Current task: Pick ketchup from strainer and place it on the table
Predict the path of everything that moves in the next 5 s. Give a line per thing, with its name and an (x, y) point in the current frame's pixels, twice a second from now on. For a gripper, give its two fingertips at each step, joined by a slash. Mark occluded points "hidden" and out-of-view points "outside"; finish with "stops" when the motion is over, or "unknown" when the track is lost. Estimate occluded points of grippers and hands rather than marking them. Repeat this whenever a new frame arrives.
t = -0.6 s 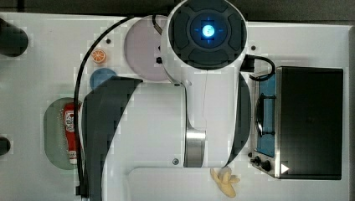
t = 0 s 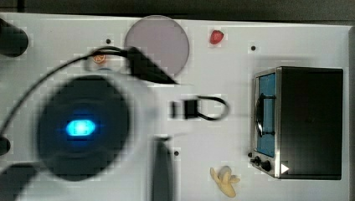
red ketchup bottle: hidden hidden (74, 131) (74, 131) (74, 131) (72, 132) (71, 132) (64, 119) (72, 104) (129, 92) (179, 91)
gripper: (161, 120)/(129, 93) (89, 122)/(56, 111) (56, 142)/(24, 139) (64, 136)/(35, 138) (77, 135)/(51, 135) (82, 135)/(58, 135) (78, 135)/(62, 135) (69, 129)/(51, 128) (70, 117)/(49, 112) (127, 101)/(109, 90) (197, 106)/(185, 91)

